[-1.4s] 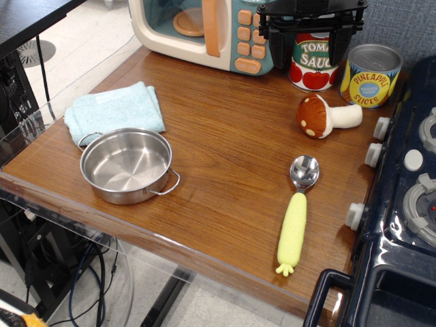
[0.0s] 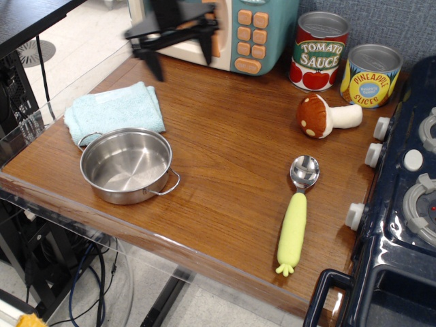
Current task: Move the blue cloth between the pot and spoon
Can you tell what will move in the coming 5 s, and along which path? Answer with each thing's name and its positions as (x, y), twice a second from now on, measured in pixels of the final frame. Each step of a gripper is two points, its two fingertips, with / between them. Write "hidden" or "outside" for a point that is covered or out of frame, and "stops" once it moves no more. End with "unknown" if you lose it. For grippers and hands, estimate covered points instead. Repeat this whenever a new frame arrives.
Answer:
light blue folded cloth: (114, 113) (114, 113) (114, 113) (118, 112) (122, 111) (166, 107) (210, 104) (230, 132) (226, 162) (216, 192) (215, 200)
black robot gripper: (161, 81)/(209, 65) (98, 96)/(143, 82) (73, 114)/(118, 104) (87, 116)/(129, 105) (100, 117)/(140, 106) (144, 113)/(184, 103) (189, 110)/(228, 100) (207, 134)/(251, 127) (201, 161)/(248, 159) (189, 189)/(238, 191) (188, 190)/(241, 190)

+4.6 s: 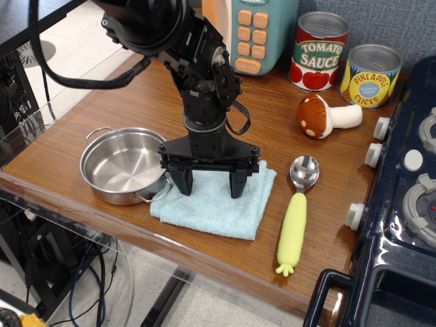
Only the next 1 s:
black robot gripper: (186, 195)/(236, 198) (190, 188)/(243, 187) (191, 166)/(248, 158)

